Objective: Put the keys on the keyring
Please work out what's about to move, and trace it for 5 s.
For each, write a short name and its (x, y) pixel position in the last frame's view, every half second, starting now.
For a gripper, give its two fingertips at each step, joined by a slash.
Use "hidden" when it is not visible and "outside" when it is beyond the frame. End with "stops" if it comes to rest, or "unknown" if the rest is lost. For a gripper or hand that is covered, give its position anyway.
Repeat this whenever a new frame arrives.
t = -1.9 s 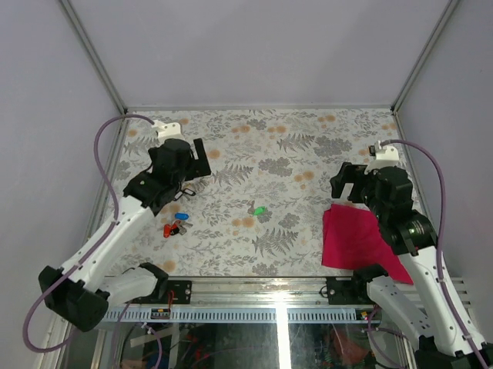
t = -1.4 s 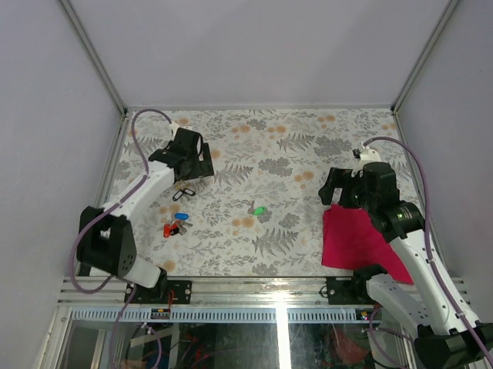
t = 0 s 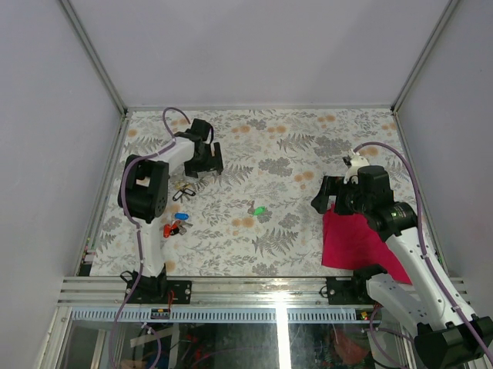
large metal keyring with clips and tags: (194, 181) (211, 188) (230, 195) (239, 198) (240, 198) (240, 198) (241, 196) (241, 194) (241, 193) stops
robot's left gripper: (197, 175)/(218, 171) (224, 183)/(243, 183) (247, 198)/(267, 201) (227, 180)/(251, 180) (224, 196)/(243, 194) (225, 199)/(239, 198) (228, 198)/(235, 198) (231, 196)/(234, 196) stops
robot's right gripper: (313, 203)/(336, 203) (313, 204)/(336, 203) (318, 205)/(340, 207) (307, 203)/(322, 205) (283, 202)/(292, 205) (263, 194)/(269, 197) (255, 197)/(260, 199) (251, 193)/(256, 196) (250, 192)/(254, 196) stops

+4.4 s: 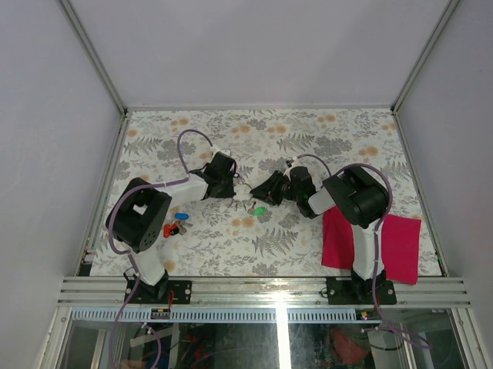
large metal keyring with clips and tags: (241, 192) (242, 191) (244, 193) (248, 198) (255, 194) (278, 184) (286, 186) (275, 197) (275, 196) (277, 207) (278, 213)
robot's left gripper: (231, 194)/(233, 193) (232, 193)/(233, 193) (244, 198)/(246, 198) (244, 199)/(247, 199) (230, 191)/(242, 189) (211, 168)/(234, 168) (207, 164)/(230, 168) (204, 171)/(226, 178) (217, 167)/(235, 182) (242, 175)/(248, 201) (260, 193)/(260, 214)
robot's right gripper: (250, 191)/(253, 195) (251, 190)/(253, 193) (246, 185)/(247, 188) (246, 188)/(247, 189) (254, 186)/(254, 186) (271, 168)/(271, 168) (282, 178)/(282, 178) (272, 188)/(272, 188) (269, 185)/(269, 185) (271, 198)/(271, 198) (270, 203)/(270, 203)

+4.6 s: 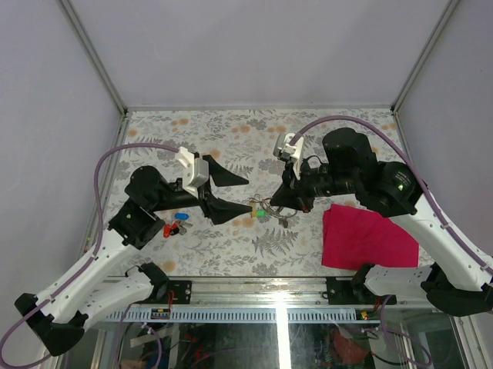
large metal keyring with clips and tags: (277, 210) (278, 215) (278, 218) (277, 216) (272, 211) (266, 203) (262, 198) (268, 203) (279, 215) (278, 216) (273, 214)
robot's left gripper: (250, 182)/(253, 206) (265, 196)/(264, 214) (269, 196)/(269, 210) (269, 202)/(269, 208) (266, 199)/(266, 200) (251, 192)/(251, 194) (249, 190)/(249, 192) (244, 176)/(251, 198) (258, 184)/(264, 208) (267, 194)/(270, 210) (270, 203)/(271, 205)
robot's right gripper: (271, 201)/(271, 201) (269, 204)/(269, 204) (269, 208)/(269, 208) (269, 208)/(269, 208) (271, 212)/(273, 198) (274, 207)/(278, 191) (267, 195)/(267, 195) (281, 197)/(281, 197) (292, 212)/(292, 212) (286, 213)/(286, 213) (281, 212)/(282, 211)

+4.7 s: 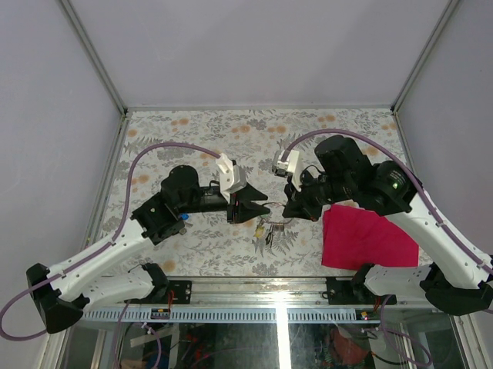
large metal keyring with clips and tags: (276, 217) (271, 212) (266, 208) (262, 205) (266, 207) (275, 211) (278, 215) (275, 215) (274, 215) (272, 217) (278, 219)
robot's left gripper: (269, 198)/(271, 208) (267, 202)/(267, 203) (256, 197)/(256, 199) (255, 197)/(256, 198) (253, 185)/(257, 202) (262, 185)/(268, 204) (272, 199)/(273, 205) (268, 206)/(268, 207) (266, 205)/(266, 206) (265, 199)/(267, 211) (272, 198)/(274, 209)
robot's right gripper: (284, 213)/(284, 213) (280, 214)/(282, 203) (275, 212)/(279, 199) (269, 202)/(270, 200) (273, 203)/(273, 203) (282, 209)/(282, 209) (283, 211)/(283, 211) (286, 216)/(288, 206) (279, 211)/(280, 206) (277, 212)/(277, 212) (280, 213)/(280, 213)

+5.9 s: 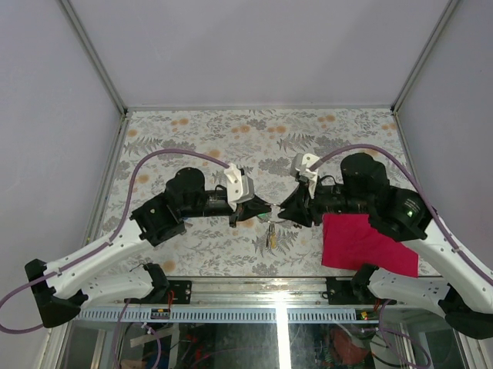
large metal keyring with clips and tags: (275, 218) (253, 218) (242, 234) (242, 232) stops
robot's left gripper: (272, 206)/(272, 207) (253, 207)/(253, 209) (243, 227)/(243, 228) (236, 221)/(237, 223) stops
robot's right gripper: (278, 215)/(280, 206) (287, 217)/(291, 206) (289, 221)/(294, 210) (284, 226)/(289, 213) (268, 233)/(271, 217) (257, 233)/(258, 219) (251, 235)/(251, 222) (253, 240)/(254, 227) (254, 238)/(254, 231) (256, 239)/(256, 230) (256, 238)/(257, 226)

